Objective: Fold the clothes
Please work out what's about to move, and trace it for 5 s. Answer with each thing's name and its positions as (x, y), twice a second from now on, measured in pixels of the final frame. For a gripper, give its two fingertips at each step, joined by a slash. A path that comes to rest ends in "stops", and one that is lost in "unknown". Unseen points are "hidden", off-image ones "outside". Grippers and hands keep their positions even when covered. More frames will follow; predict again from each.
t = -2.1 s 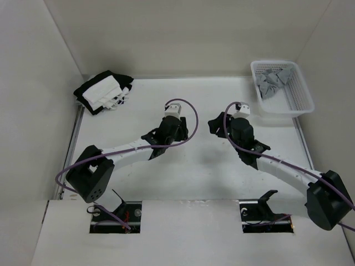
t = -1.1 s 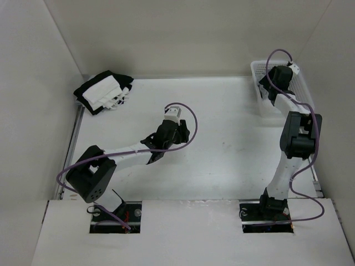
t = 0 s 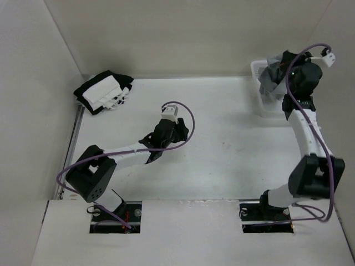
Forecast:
grey tank top: (273, 78) (234, 116) (173, 147) (161, 146) (161, 146) (174, 140) stops
robot's left gripper: (179, 129)/(187, 130) (159, 118)/(167, 116) (147, 122)/(155, 119) (153, 142)/(158, 142) (152, 155)/(158, 155) (157, 159)/(163, 159) (177, 163)/(182, 164) (191, 170)/(197, 171) (187, 169)/(194, 170) stops
robot's right gripper: (285, 51)/(285, 51) (279, 44)/(279, 44) (173, 67)/(173, 67) (190, 93)/(190, 93) (180, 156)/(184, 156) (191, 143)/(191, 143) (199, 140)/(202, 141) (214, 137)/(217, 139) (216, 140)/(220, 142) (214, 143)/(218, 145) (206, 154)/(210, 155)

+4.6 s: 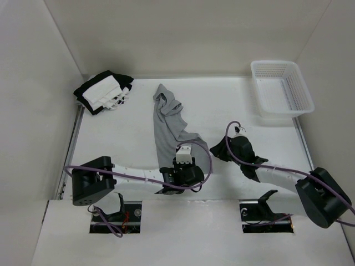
grey tank top: (176, 139) (176, 139) (176, 139) (177, 140) (178, 141) (176, 136) (175, 125) (182, 120) (185, 106) (183, 56) (181, 82)
robot's left gripper: (187, 169)/(194, 169) (187, 166)/(193, 166) (187, 169)/(191, 169) (188, 168)/(190, 168) (152, 150)/(153, 149) (144, 159)/(145, 159) (133, 135)/(134, 134) (81, 73)/(82, 72) (111, 56)/(113, 55) (106, 17)/(108, 15) (122, 75)/(123, 74)
robot's right gripper: (210, 150)/(213, 151) (207, 163)/(210, 164) (208, 162)/(212, 163) (208, 162)/(213, 163) (214, 170)/(219, 171) (214, 171)/(214, 171) (219, 140)/(219, 140) (298, 54)/(298, 54) (247, 38)/(247, 38) (241, 0)/(241, 0) (232, 80)/(232, 80)

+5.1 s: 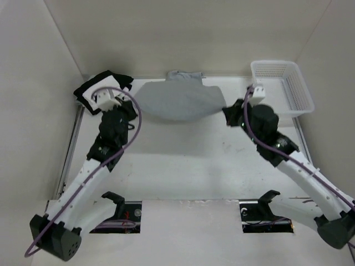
grey tank top: (180, 99) (173, 136) (175, 130) (178, 123) (181, 115) (183, 113) (183, 113) (183, 113) (183, 113) (180, 122) (180, 130)
robot's left gripper: (128, 100)/(129, 99) (126, 149)/(128, 148) (126, 123)/(127, 122) (132, 92)/(135, 89) (138, 120)/(145, 116) (142, 137)/(147, 131) (145, 133)/(147, 131) (145, 133)/(146, 132) (145, 133)/(146, 132) (130, 114)/(130, 113) (112, 116)/(113, 115)
robot's right gripper: (224, 107)/(224, 107) (211, 180)/(211, 180) (218, 126)/(218, 126) (215, 81)/(215, 81) (216, 107)/(216, 107) (215, 133)/(217, 134) (214, 135)/(218, 137) (215, 133)/(220, 136) (217, 133)/(217, 133) (226, 125)/(226, 125) (239, 126)/(239, 126)

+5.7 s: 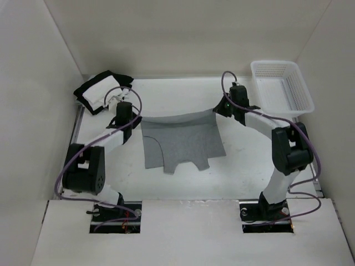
grey tank top: (182, 140) (178, 130) (176, 139) (176, 144) (176, 144) (188, 145) (174, 145) (169, 144) stops
robot's left gripper: (137, 117)/(138, 116) (134, 114)/(135, 113) (130, 142)/(131, 141) (135, 141)/(138, 138) (148, 138)/(151, 136) (151, 138)/(154, 136) (145, 132)/(148, 129) (145, 133)/(148, 130) (152, 132)/(153, 131) (146, 131)/(148, 130) (140, 130)/(142, 128)
robot's right gripper: (214, 110)/(214, 110) (220, 117)/(220, 117) (215, 151)/(215, 151) (217, 150)/(223, 152) (212, 147)/(212, 147) (213, 135)/(213, 135) (167, 133)/(167, 133) (169, 140)/(172, 140) (169, 141)/(173, 141) (167, 142)/(170, 142) (149, 150)/(152, 149)

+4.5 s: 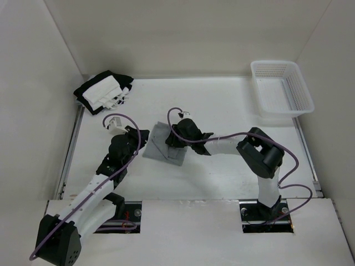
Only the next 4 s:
robot's left gripper: (146, 132)/(148, 130) (143, 131)/(145, 129) (142, 131)/(144, 129) (153, 138)/(155, 136) (142, 141)/(145, 139) (148, 145)/(151, 143) (146, 142)/(149, 140) (140, 138)/(145, 135) (134, 140)/(142, 134)
robot's right gripper: (166, 141)/(170, 142) (155, 146)/(156, 146) (155, 152)/(155, 152) (166, 164)/(166, 164) (166, 150)/(166, 150) (169, 127)/(169, 127) (170, 127)/(171, 127) (171, 124)/(175, 126) (206, 122)/(210, 124)

